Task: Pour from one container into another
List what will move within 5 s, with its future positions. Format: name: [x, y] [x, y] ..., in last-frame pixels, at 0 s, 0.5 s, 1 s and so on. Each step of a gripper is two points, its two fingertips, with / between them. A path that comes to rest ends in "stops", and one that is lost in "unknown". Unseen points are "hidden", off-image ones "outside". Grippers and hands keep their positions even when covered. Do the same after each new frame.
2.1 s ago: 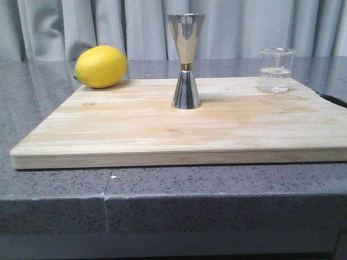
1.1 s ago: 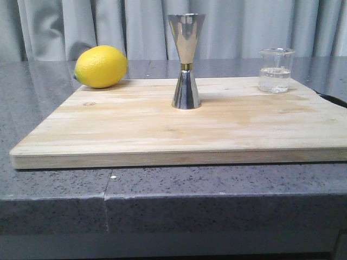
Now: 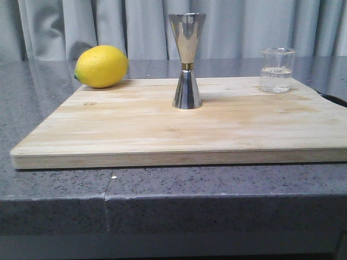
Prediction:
robot's left gripper: outside outside outside outside [136, 36]/[159, 37] [154, 57]/[176, 60] [177, 60]/[198, 62] [190, 68]/[210, 70] [191, 68]/[210, 69] [196, 68]/[205, 69] [198, 69]/[204, 69]

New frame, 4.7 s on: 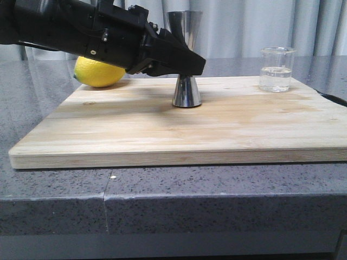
steel double-cone jigger: [185, 59] [188, 57] [192, 34] [196, 10] [197, 0] [197, 0] [197, 0] [197, 0] [196, 0] [195, 5] [196, 25]
small clear glass beaker: [276, 70] [276, 70] [276, 70] [276, 70] [276, 70] [276, 70] [276, 70] [276, 70] [279, 47] [281, 24] hidden
robot's left gripper: [198, 68]/[204, 69] [201, 67]/[207, 67] [214, 13]/[220, 10] outside outside outside outside outside outside outside [214, 28]/[219, 26]
robot's right gripper: outside outside outside [299, 40]/[338, 36] [273, 58]/[309, 55] [259, 66]/[293, 61] [250, 68]/[282, 63] [253, 74]/[275, 71] [254, 73]/[274, 70] [263, 11]/[285, 4] outside

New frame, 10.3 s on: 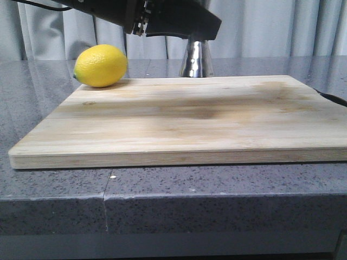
steel double-cone jigger: [197, 29] [197, 30] [197, 31] [197, 31] [197, 31] [196, 32] [190, 32] [179, 37] [172, 50] [171, 59] [170, 61]
small clear glass beaker: hidden hidden [258, 60] [252, 70] stops
robot's left gripper: [216, 31]/[221, 28] [216, 32]/[220, 30] [216, 32]/[220, 30] [216, 32]/[220, 30] [216, 32]/[220, 30] [216, 32]/[220, 30] [209, 33]/[214, 33] [189, 46]/[193, 46] [186, 65]/[190, 67] [185, 67]/[189, 69] [184, 68]/[188, 70]
robot's right gripper: outside outside [242, 51]/[258, 46] [228, 75]/[243, 72] [224, 80]/[250, 75] [222, 46]/[251, 39] outside outside stops

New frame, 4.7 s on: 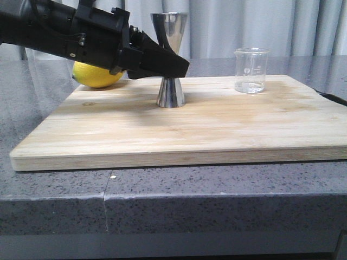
robot's left gripper: [185, 68]/[189, 69] [183, 68]/[188, 70] [181, 69]/[190, 73] [171, 62]/[184, 66] [147, 47]/[156, 48] outside outside stops

